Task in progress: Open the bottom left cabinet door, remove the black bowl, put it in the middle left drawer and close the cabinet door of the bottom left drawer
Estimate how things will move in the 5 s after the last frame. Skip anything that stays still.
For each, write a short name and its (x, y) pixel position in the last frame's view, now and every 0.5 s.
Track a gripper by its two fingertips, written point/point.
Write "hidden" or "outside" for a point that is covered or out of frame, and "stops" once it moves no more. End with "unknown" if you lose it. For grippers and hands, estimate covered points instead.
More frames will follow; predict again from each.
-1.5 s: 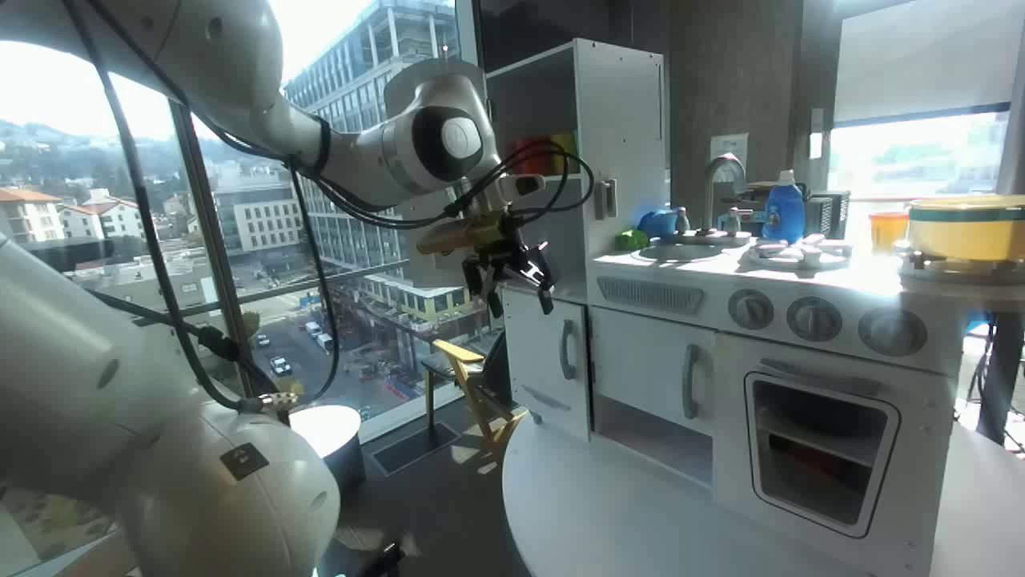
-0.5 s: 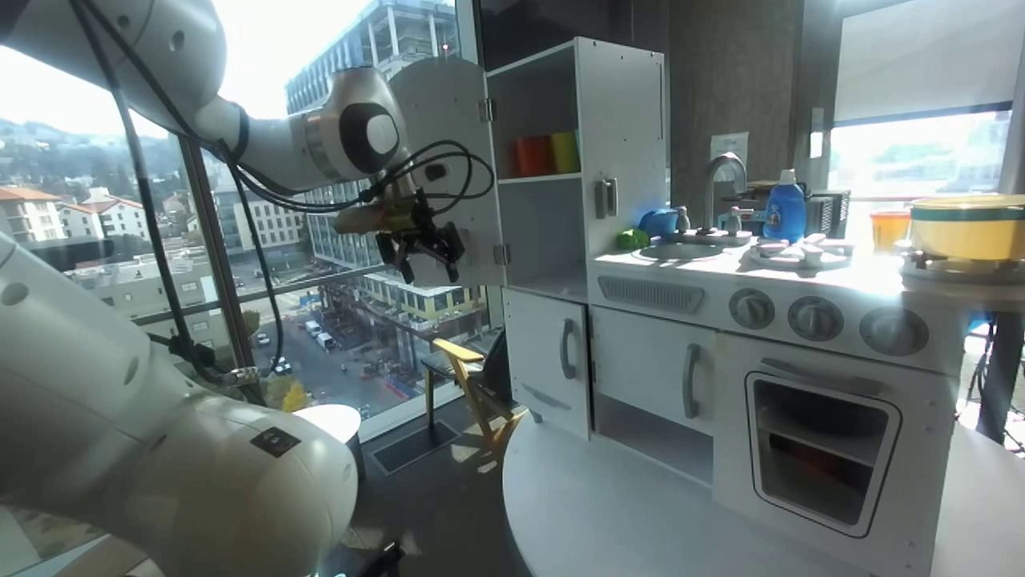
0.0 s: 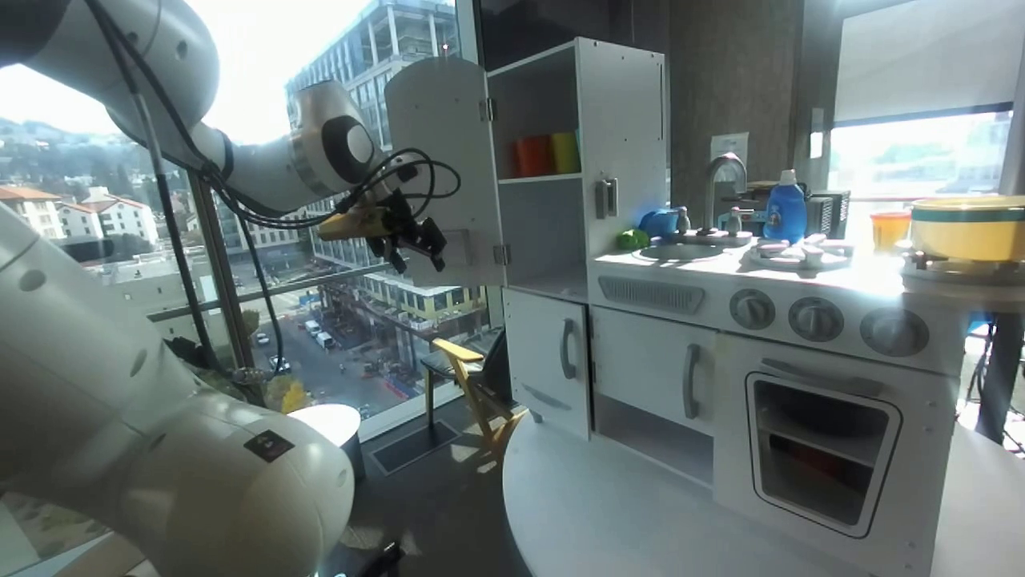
small white cabinet door with gray handle: (546, 359) (546, 359) (546, 359) (546, 359) (546, 359) (543, 360) (530, 364) (509, 369) (491, 369) (479, 362) (466, 355)
gripper: (442, 269)/(406, 273) (482, 306)/(447, 306) (525, 336)/(489, 333) (559, 350)/(520, 349) (572, 340)/(533, 341) (565, 341)/(527, 337) (533, 348)/(495, 339) (509, 326)/(466, 328) (513, 288)/(469, 296) (546, 343)/(504, 345) (602, 381)/(560, 379)

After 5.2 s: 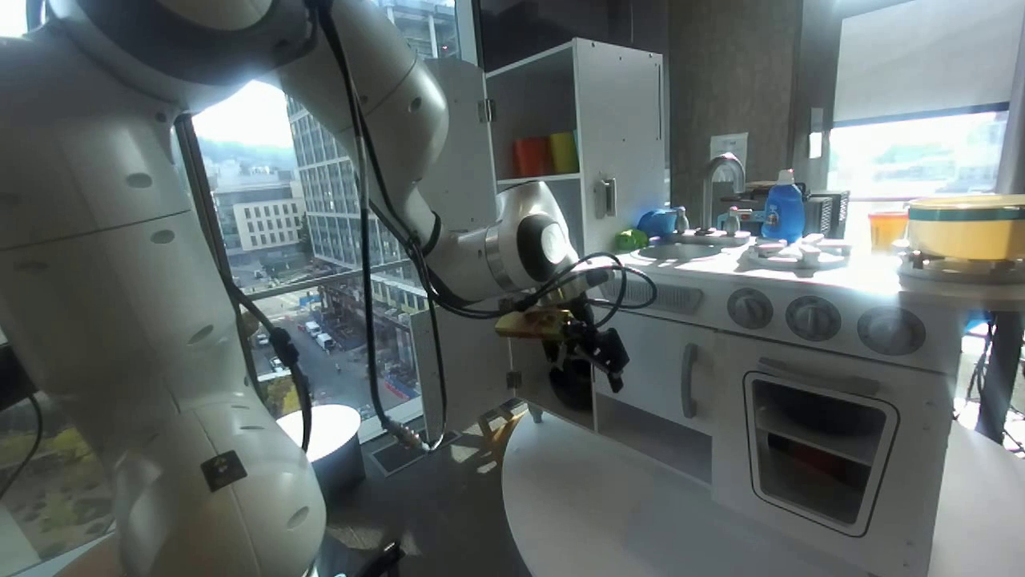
gripper: (619, 389)/(577, 383) (636, 394)/(594, 385) (613, 404)/(574, 395) (533, 425)/(506, 404) (485, 412)/(479, 387) (485, 406)/(485, 375) (506, 391)/(507, 360) (524, 406)/(528, 376) (533, 414)/(539, 385) (540, 407)/(549, 378) (550, 403)/(560, 373)

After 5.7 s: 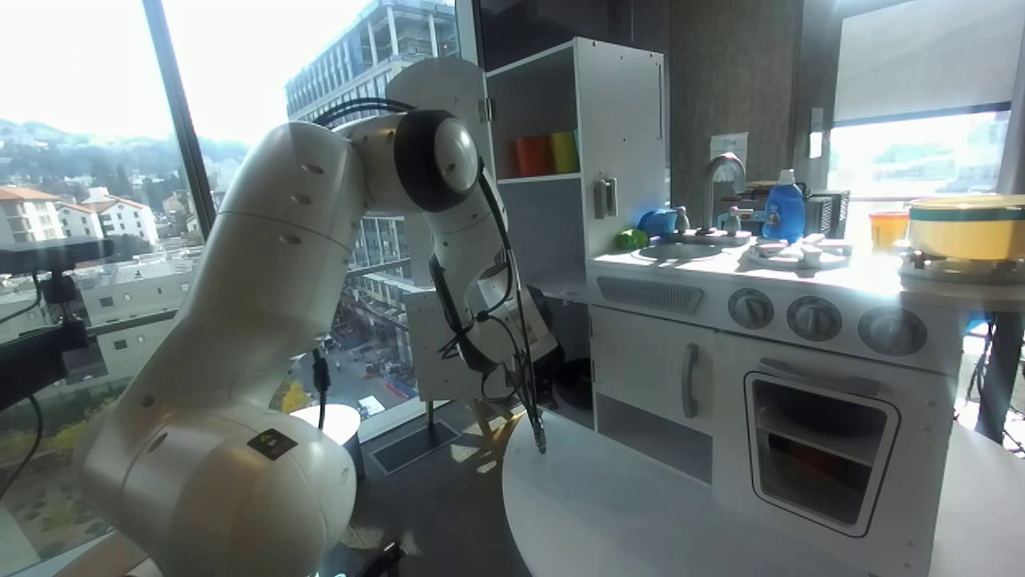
black bowl: (578, 383) (575, 379) (572, 377) (565, 378) (550, 383) (533, 380) (510, 351) (499, 323) (511, 298) (523, 273) (546, 258)
gripper: (554, 408)/(563, 380) (558, 406)/(562, 393) (563, 402)/(564, 401) (572, 403)/(572, 402) (561, 400)/(562, 398) (531, 408)/(531, 406) (513, 381)/(512, 380) (501, 323)/(501, 322) (494, 284)/(494, 283) (531, 279)/(531, 278) (556, 267)/(556, 266)

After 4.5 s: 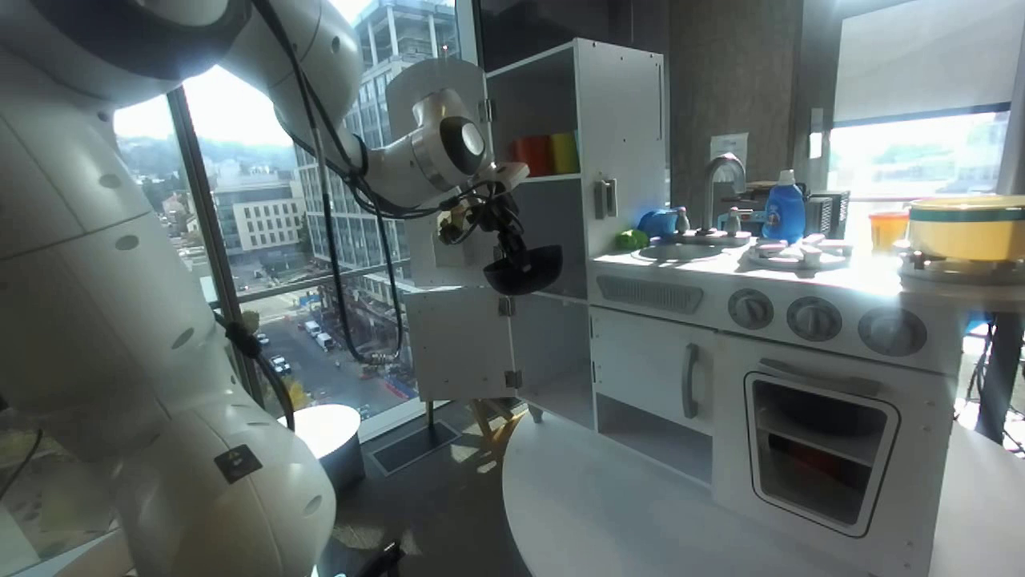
black bowl: (524, 271) (547, 258) (563, 265) stops
gripper: (534, 279)/(533, 278) (557, 266)/(557, 265) (572, 273)/(571, 273) (572, 275)/(571, 267) (566, 270)/(558, 255) (493, 305)/(475, 291) (412, 317)/(398, 307) (421, 307)/(417, 295) (417, 300)/(417, 289) (411, 299)/(411, 286) (415, 310)/(415, 297)

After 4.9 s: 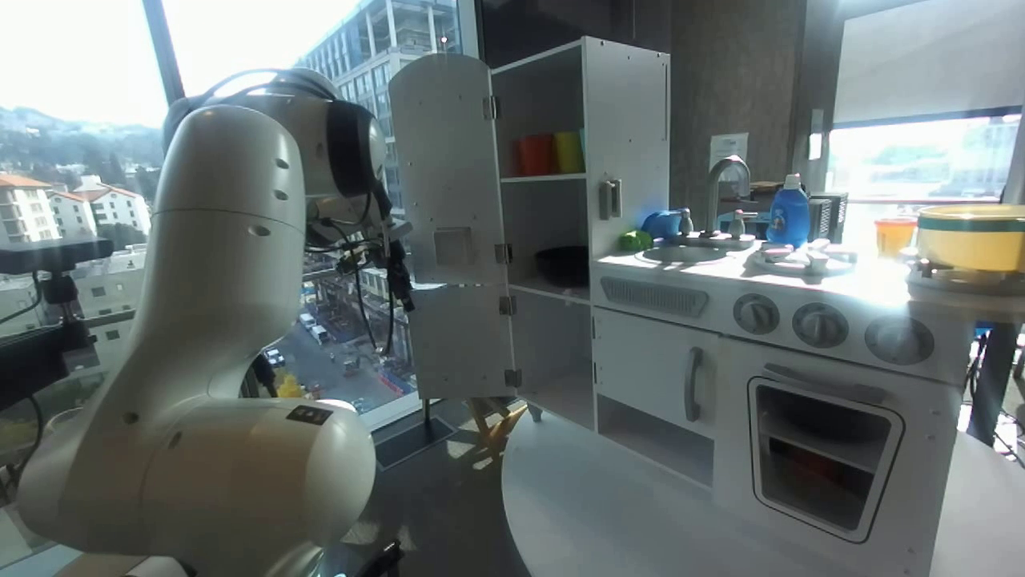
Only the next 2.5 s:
small white cabinet door with gray handle: (460, 343) (460, 343) (460, 349) (482, 369) (509, 367) (535, 362)
gripper: (413, 310)/(413, 298) (436, 302)/(434, 291) (460, 318)/(457, 310) (481, 311)/(473, 309) (510, 317)/(497, 321) (475, 297)/(458, 300)

